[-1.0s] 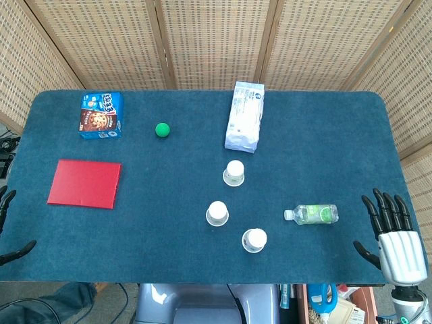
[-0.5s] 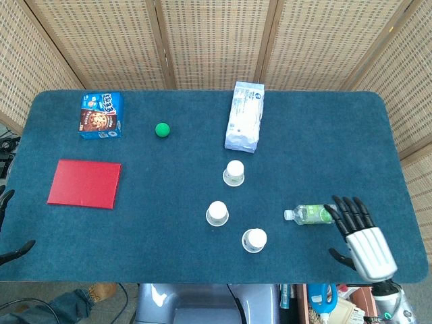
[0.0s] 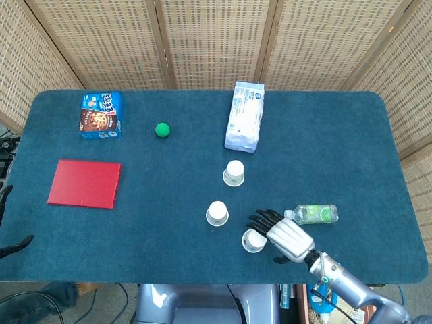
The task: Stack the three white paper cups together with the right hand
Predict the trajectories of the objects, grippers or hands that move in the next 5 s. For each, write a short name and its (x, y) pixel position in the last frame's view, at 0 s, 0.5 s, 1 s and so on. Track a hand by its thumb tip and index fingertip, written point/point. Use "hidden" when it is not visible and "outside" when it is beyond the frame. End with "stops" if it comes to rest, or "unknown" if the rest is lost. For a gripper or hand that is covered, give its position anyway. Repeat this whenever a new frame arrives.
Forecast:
white paper cup: (254, 240) (254, 240) (252, 239) (244, 224) (230, 210) (220, 208) (218, 209) stops
left robot hand: (33, 236)/(12, 186) (34, 235)/(13, 185) (36, 235)/(17, 185) (36, 235)/(16, 185) (34, 234)/(14, 183) (33, 234)/(13, 182) (32, 233)/(11, 182) (29, 232)/(7, 181) (28, 229)/(4, 179) (29, 228)/(6, 177) (31, 229)/(9, 179)
right robot hand: (274, 259)/(246, 225) (263, 252)/(244, 226) (260, 249)/(246, 226) (251, 234)/(240, 211) (235, 220)/(225, 197) (225, 217)/(214, 194) (225, 219)/(211, 191) (230, 214)/(212, 175) (237, 196)/(222, 155) (241, 188)/(230, 155) (240, 186)/(234, 160)

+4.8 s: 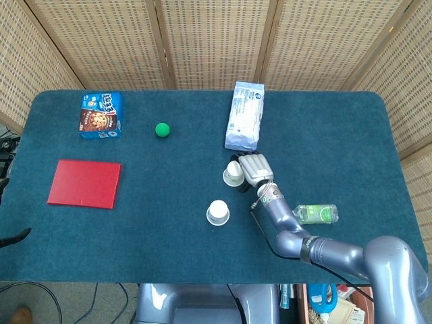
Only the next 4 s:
white paper cup: (234, 173) (236, 175) (225, 178) (223, 205) (224, 207) (221, 208) (217, 206) (216, 205) (217, 210)
left robot hand: (30, 229)/(8, 178) (31, 229)/(10, 179) (34, 229)/(14, 179) (36, 232)/(18, 181) (35, 232)/(17, 181) (35, 232)/(16, 181) stops
right robot hand: (240, 188)/(232, 160) (240, 183)/(237, 161) (231, 186)/(227, 163) (232, 212)/(222, 190) (232, 214)/(222, 192) (230, 216)/(220, 193) (225, 215)/(215, 193) (224, 214)/(215, 191) (228, 221)/(207, 181)

